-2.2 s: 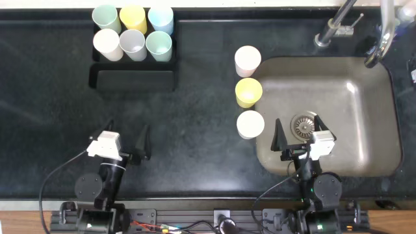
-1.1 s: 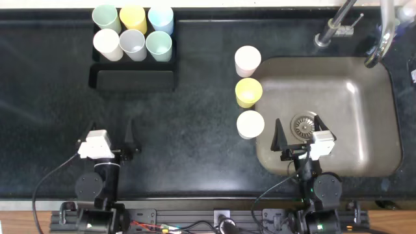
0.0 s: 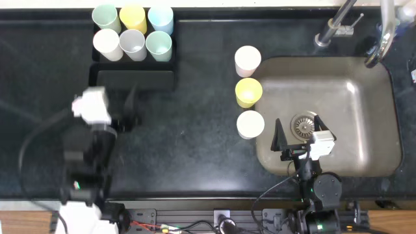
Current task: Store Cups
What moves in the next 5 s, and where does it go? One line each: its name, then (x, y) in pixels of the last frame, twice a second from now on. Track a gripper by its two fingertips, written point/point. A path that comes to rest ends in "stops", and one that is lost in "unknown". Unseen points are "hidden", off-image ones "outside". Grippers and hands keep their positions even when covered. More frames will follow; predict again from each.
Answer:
pink cup: (248, 61) (248, 61) (248, 61) (248, 61) (243, 58) (200, 42) (149, 21) (90, 50) (100, 66) (105, 70) (104, 70)
robot's left gripper: (97, 89)/(132, 88) (154, 12)/(192, 17) (208, 29)/(241, 27) (215, 48)/(245, 44) (224, 53)/(235, 51) (224, 55)/(224, 55) (124, 25)/(124, 24) (73, 52)/(73, 52) (87, 66)/(87, 66) (92, 69)/(93, 69) (91, 69)/(92, 69)

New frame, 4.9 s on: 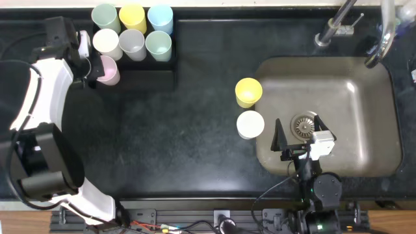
yellow cup: (248, 92) (248, 92) (248, 92) (248, 92) (248, 92) (248, 92) (244, 82) (218, 69) (129, 54) (127, 70) (130, 74)
robot's left gripper: (91, 69)/(92, 69) (89, 68)/(91, 68) (84, 67)/(95, 65) (82, 46)/(105, 40) (204, 47)/(229, 48) (225, 79)/(247, 80) (234, 86)/(235, 86) (206, 57)/(207, 57) (112, 65)/(112, 65) (126, 84)/(126, 84) (127, 84)/(127, 84)

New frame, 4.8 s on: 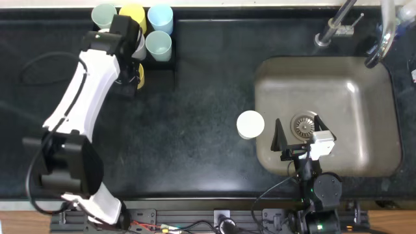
robot's left gripper: (128, 85)/(128, 84) (128, 83)/(128, 83) (129, 81)/(130, 80) (129, 88)/(130, 74) (120, 79)/(121, 64) (78, 24)/(81, 2) (69, 71)/(114, 76) (102, 109)/(141, 119) (113, 116)/(146, 124) stops

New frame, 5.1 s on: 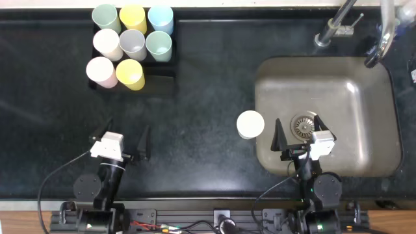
white cup: (250, 125) (250, 125) (250, 125) (250, 125) (250, 125) (250, 125) (251, 122) (233, 98) (191, 69) (172, 75) (166, 77)
robot's right gripper: (280, 120)/(316, 117) (278, 120)/(313, 117) (281, 108)/(321, 104) (260, 126)/(292, 122) (257, 128)/(287, 123) (262, 125)/(274, 122) (265, 121)/(265, 121) (247, 96)/(248, 96) (205, 55)/(205, 55) (187, 73)/(187, 73) (181, 75)/(181, 75)

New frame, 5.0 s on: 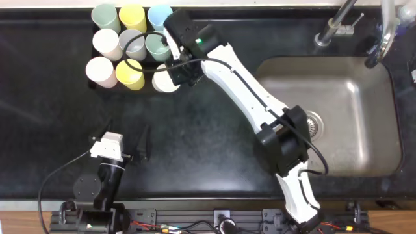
white cup: (166, 77) (163, 76) (166, 75) (167, 75) (165, 74) (160, 73) stops
robot's right gripper: (181, 75)/(181, 75) (177, 74)/(177, 74) (179, 72)/(179, 72) (181, 73)/(181, 72) (178, 74)/(183, 72) (170, 70)/(189, 60) (231, 34)/(272, 18) (277, 92)/(320, 82) (273, 124)/(310, 116) (271, 125)/(307, 117) (270, 124)/(306, 116)

